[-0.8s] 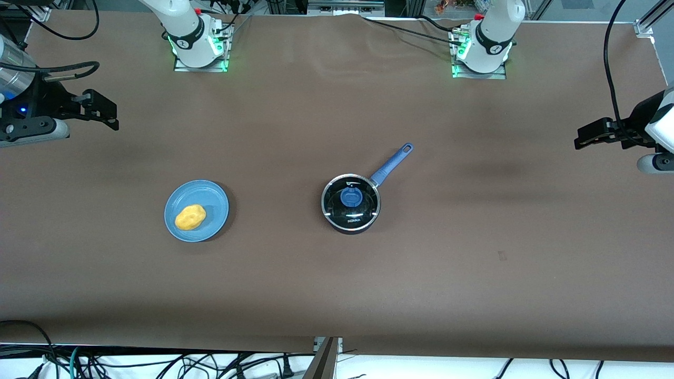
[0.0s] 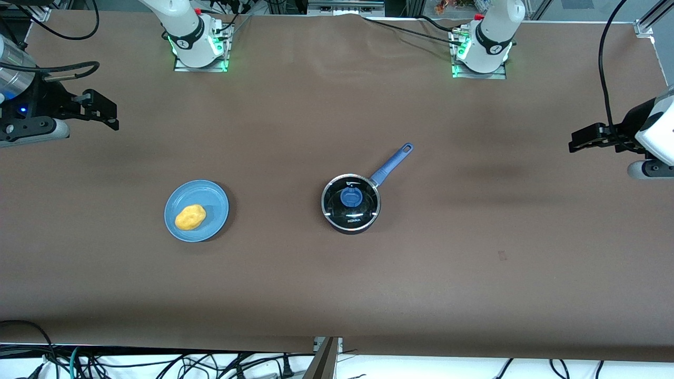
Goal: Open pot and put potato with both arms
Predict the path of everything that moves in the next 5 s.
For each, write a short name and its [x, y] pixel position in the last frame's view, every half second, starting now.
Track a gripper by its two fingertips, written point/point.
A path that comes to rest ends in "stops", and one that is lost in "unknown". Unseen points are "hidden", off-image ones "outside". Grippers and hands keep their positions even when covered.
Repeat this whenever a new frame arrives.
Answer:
glass lid with blue knob: [351, 202] [351, 202] [351, 202] [351, 202] [351, 202] [351, 202] [351, 202] [351, 202] [351, 202] [359, 205] [400, 220]
yellow potato: [190, 217] [190, 217] [190, 217] [190, 217] [190, 217] [190, 217] [190, 217] [190, 217] [190, 217] [193, 215] [202, 209]
robot's left gripper: [571, 148]/[614, 147] [529, 163]/[568, 157] [415, 178]/[450, 166] [352, 187]/[384, 179] [330, 189]/[361, 185] [330, 193]/[361, 193] [333, 197]/[363, 197] [337, 196]/[362, 197] [340, 197]/[359, 197] [342, 196]/[362, 196] [390, 213]/[413, 214]
robot's right gripper: [70, 133]/[115, 127] [70, 133]/[115, 127] [70, 133]/[115, 127] [70, 133]/[115, 127] [77, 141]/[120, 135] [106, 165]/[144, 159] [145, 204]/[176, 206] [169, 204]/[195, 213] [174, 213]/[199, 223] [181, 214]/[202, 223] [194, 209]/[210, 217]

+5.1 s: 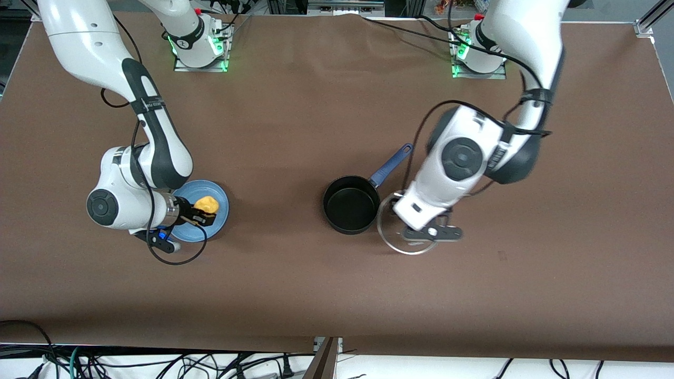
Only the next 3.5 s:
glass lid with blue knob: [409, 223] [483, 232] [508, 231] [520, 229] stops
yellow potato: [204, 207] [279, 190] [320, 196] [348, 202] [347, 204] [340, 205] stops
robot's left gripper: [400, 216]/[423, 216] [474, 229]/[495, 225] [510, 232]/[529, 230] [512, 225]/[532, 224] [516, 223]/[545, 222] [546, 207]/[580, 205] [588, 158]/[631, 157] [576, 147]/[619, 145]
robot's right gripper: [197, 208]/[213, 216] [269, 189]/[286, 199] [328, 192]/[344, 202] [325, 199]/[348, 213] [260, 204]/[289, 216] [170, 162]/[206, 169] [116, 121]/[156, 124] [89, 114]/[130, 114]

